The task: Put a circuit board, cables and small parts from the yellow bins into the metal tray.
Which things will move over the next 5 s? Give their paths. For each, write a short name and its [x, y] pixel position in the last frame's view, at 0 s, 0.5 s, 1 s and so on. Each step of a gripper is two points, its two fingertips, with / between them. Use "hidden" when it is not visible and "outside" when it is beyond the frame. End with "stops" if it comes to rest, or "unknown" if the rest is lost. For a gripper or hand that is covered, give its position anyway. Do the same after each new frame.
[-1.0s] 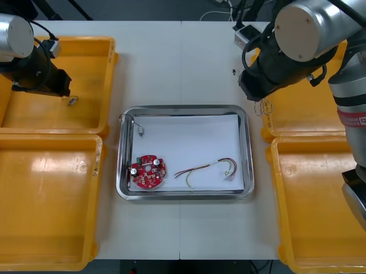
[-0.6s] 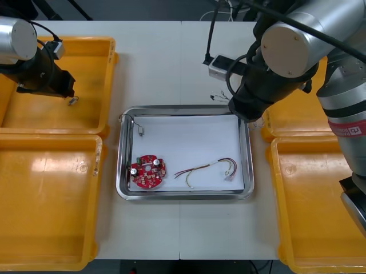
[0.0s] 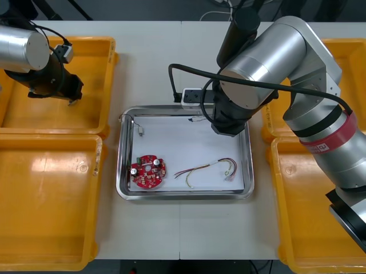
black and white twisted cable: [220, 124] [212, 128] [210, 133] stops
robot's left gripper: [80, 97]/[64, 94] [80, 101]/[65, 99] [83, 102]/[67, 99] [83, 103]/[67, 100] [77, 101]/[74, 101] [73, 105]/[69, 104] [53, 97]/[49, 96] [74, 86]/[70, 85] [115, 93]/[111, 94] [143, 114]/[139, 114] [152, 121]/[148, 122]
robot's right gripper: [219, 118]/[219, 118] [211, 124]/[211, 124] [210, 131]/[210, 131] [209, 137]/[211, 126] [213, 143]/[215, 126] [230, 137]/[236, 120] [238, 101]/[251, 86] [273, 99]/[291, 88] [298, 111]/[318, 106] [334, 127]/[357, 127] [357, 140]/outside

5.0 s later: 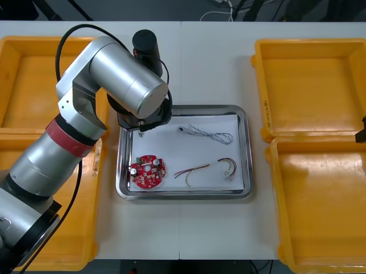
robot's left gripper: [152, 121]/[148, 122] [150, 125]/[147, 125] [155, 124]/[146, 126] [159, 122]/[143, 126] [160, 124]/[142, 127] [143, 114]/[124, 119] [115, 107]/[95, 112] [83, 110]/[63, 113] [46, 127]/[24, 129] [25, 151]/[2, 154] [19, 167]/outside
robot's right gripper: [357, 140]/outside [359, 143]/outside [353, 139]/outside [352, 147]/outside [351, 155]/outside stops

